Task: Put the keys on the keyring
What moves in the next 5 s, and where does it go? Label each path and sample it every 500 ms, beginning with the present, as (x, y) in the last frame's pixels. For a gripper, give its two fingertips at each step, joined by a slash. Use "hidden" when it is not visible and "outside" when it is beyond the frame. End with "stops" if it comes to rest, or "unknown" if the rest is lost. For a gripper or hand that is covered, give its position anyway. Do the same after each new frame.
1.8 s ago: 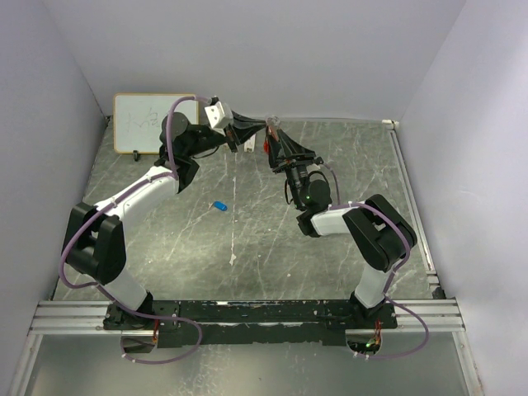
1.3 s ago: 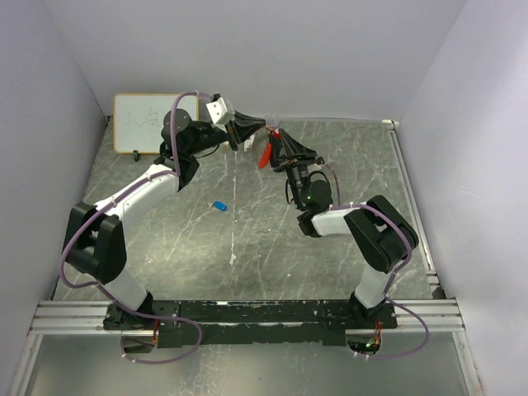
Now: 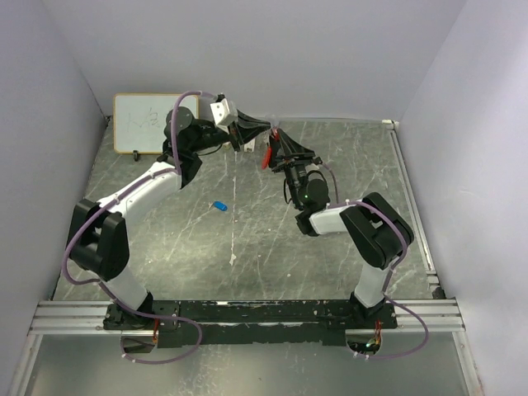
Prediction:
metal keyring holder with red handle: (266, 152) (265, 152) (265, 154) (268, 155) (268, 158) (267, 154) (275, 139) (288, 144) (303, 156) (304, 156) (292, 154)
key with red tag: (275, 133) (275, 134) (275, 134) (275, 135) (275, 135) (275, 131) (282, 117) (296, 115) (311, 117) (321, 118) (310, 118)
robot's left gripper: (271, 126)/(271, 126) (271, 128)/(271, 128) (271, 128)/(271, 128) (271, 130)/(271, 130) (270, 135)/(270, 135) (266, 129)/(266, 129) (260, 118)/(264, 126) (251, 119)/(258, 132) (242, 121)/(257, 147) (246, 128)/(258, 149) (263, 136)/(268, 147)
robot's right gripper: (278, 129)/(269, 135) (277, 129)/(269, 134) (277, 129)/(269, 133) (276, 129)/(271, 131) (276, 129)/(275, 129) (276, 124)/(275, 124) (281, 111)/(281, 111) (301, 100)/(301, 101) (313, 114)/(313, 114) (311, 118)/(312, 118) (303, 117)/(304, 117)

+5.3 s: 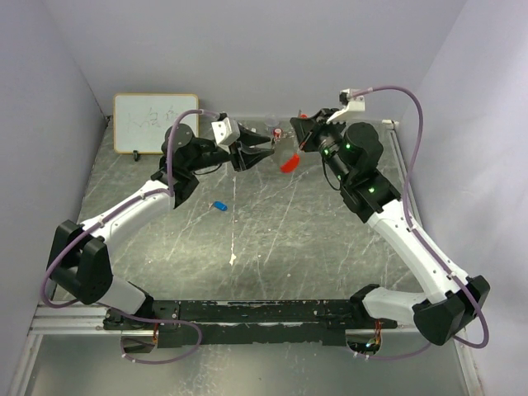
metal keyring holder with red handle: (285, 153) (290, 163) (284, 167) (272, 164) (282, 166) (279, 167) (269, 166) (264, 167) (282, 161) (288, 160) (289, 160)
key with red tag: (303, 119) (294, 122) (291, 123) (289, 124) (286, 124) (285, 125) (288, 124) (286, 128) (295, 123) (297, 121) (298, 120)
robot's left gripper: (270, 140)/(274, 152) (271, 139)/(274, 150) (272, 137)/(275, 148) (275, 137)/(278, 149) (275, 137)/(279, 149) (277, 141)/(277, 142) (276, 140)/(276, 140) (267, 139)/(267, 139) (255, 122)/(266, 145) (247, 119)/(262, 144) (259, 121)/(269, 143)
robot's right gripper: (293, 118)/(294, 118) (285, 122)/(286, 122) (282, 123)/(283, 123) (280, 123)/(281, 123) (277, 124)/(278, 124) (276, 124)/(277, 124) (280, 123)/(281, 123) (279, 127)/(280, 127) (285, 123)/(286, 124) (293, 120)/(294, 120) (291, 119)/(292, 119)

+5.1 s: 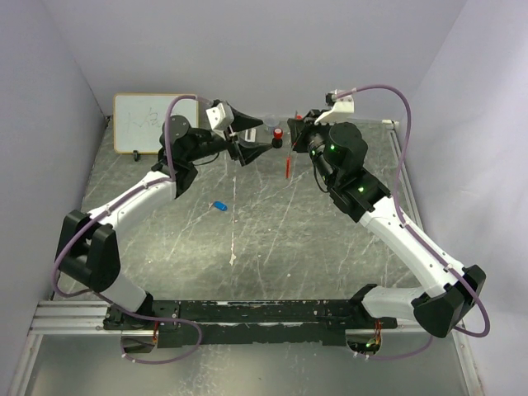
metal keyring holder with red handle: (289, 160) (293, 160) (278, 166) (281, 164) (281, 164) (278, 165) (275, 166) (287, 164) (280, 165) (299, 163) (285, 168)
key with red tag: (298, 120) (295, 120) (293, 121) (290, 123) (290, 123) (295, 125) (296, 127) (309, 125) (308, 125) (303, 126) (296, 126)
robot's left gripper: (263, 123)/(272, 146) (277, 130)/(282, 150) (285, 133)/(288, 148) (288, 139)/(288, 143) (288, 140)/(288, 140) (282, 140)/(282, 140) (278, 140)/(278, 140) (259, 126)/(268, 148) (255, 126)/(267, 144) (268, 130)/(277, 149) (275, 136)/(283, 155)
robot's right gripper: (291, 119)/(292, 119) (288, 120)/(289, 120) (285, 121)/(286, 121) (282, 123)/(284, 123) (282, 123)/(284, 123) (288, 125)/(289, 125) (288, 128)/(290, 128) (301, 125)/(302, 125) (300, 126)/(302, 126) (295, 125)/(296, 125) (289, 127)/(290, 127)

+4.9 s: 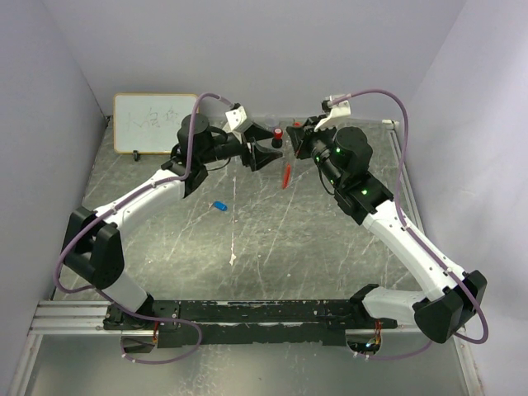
metal keyring holder with red handle: (286, 168) (277, 169) (278, 170) (278, 170) (281, 170) (290, 165) (289, 167) (285, 167) (295, 164) (305, 162) (302, 161)
robot's left gripper: (275, 136)/(282, 155) (278, 133)/(285, 153) (282, 134)/(288, 150) (284, 136)/(287, 145) (284, 136)/(288, 147) (284, 140)/(287, 150) (287, 145)/(287, 145) (284, 144)/(284, 144) (278, 140)/(279, 143) (268, 130)/(274, 142) (274, 131)/(280, 145)

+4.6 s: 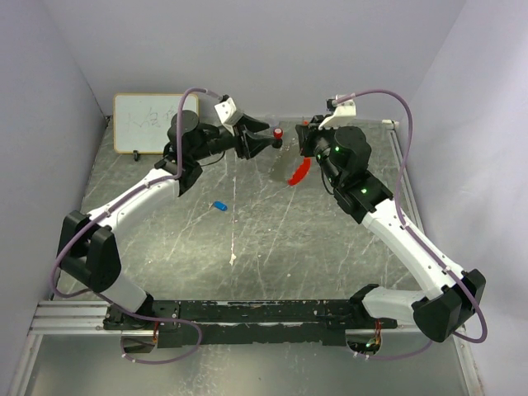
metal keyring holder with red handle: (290, 165) (307, 159) (289, 158) (281, 166) (285, 166) (289, 166) (289, 165) (290, 163) (291, 162) stops
key with red tag: (305, 125) (303, 125) (297, 126) (294, 128) (296, 127) (296, 127) (295, 127) (295, 125) stops
robot's left gripper: (269, 127)/(276, 140) (277, 134)/(283, 148) (286, 135)/(290, 149) (288, 140)/(291, 150) (290, 146)/(290, 146) (287, 147)/(287, 147) (287, 145)/(287, 145) (288, 145)/(288, 145) (290, 144)/(290, 144) (290, 141)/(290, 141) (290, 140)/(290, 140)
robot's right gripper: (299, 125)/(300, 125) (296, 126)/(297, 125) (291, 127)/(292, 127) (287, 128)/(289, 128) (288, 128)/(289, 127) (289, 129)/(291, 129) (287, 129)/(289, 129) (287, 126)/(288, 126) stops

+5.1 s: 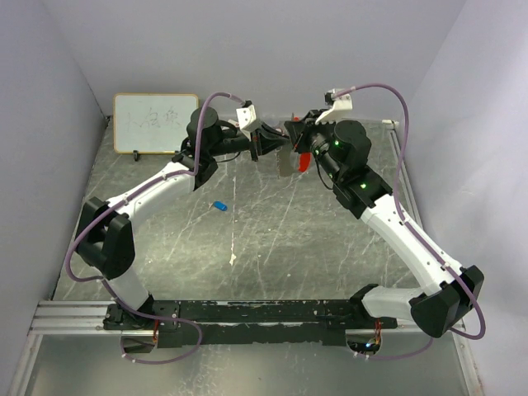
metal keyring holder with red handle: (291, 158) (287, 158) (297, 162) (292, 169) (292, 174) (290, 190) (279, 198) (273, 196) (262, 183) (258, 184) (257, 186)
key with red tag: (295, 121) (296, 120) (302, 123) (305, 134) (301, 142) (296, 162) (286, 167) hidden hidden hidden (248, 172)
robot's left gripper: (290, 140)/(290, 140) (284, 125)/(293, 151) (256, 144)/(271, 164) (244, 163)/(258, 175) (243, 165)/(257, 177) (226, 161)/(244, 172) (225, 162)/(243, 172) (222, 162)/(240, 172) (221, 162)/(239, 171) (221, 163)/(238, 171) (226, 166)/(240, 173)
robot's right gripper: (287, 122)/(288, 122) (289, 121)/(290, 121) (295, 122)/(297, 122) (298, 136)/(299, 136) (295, 140)/(296, 140) (290, 164)/(291, 164) (282, 173)/(283, 173) (266, 164)/(267, 164) (254, 152)/(255, 152) (250, 159)/(266, 158) (263, 182)/(279, 181)

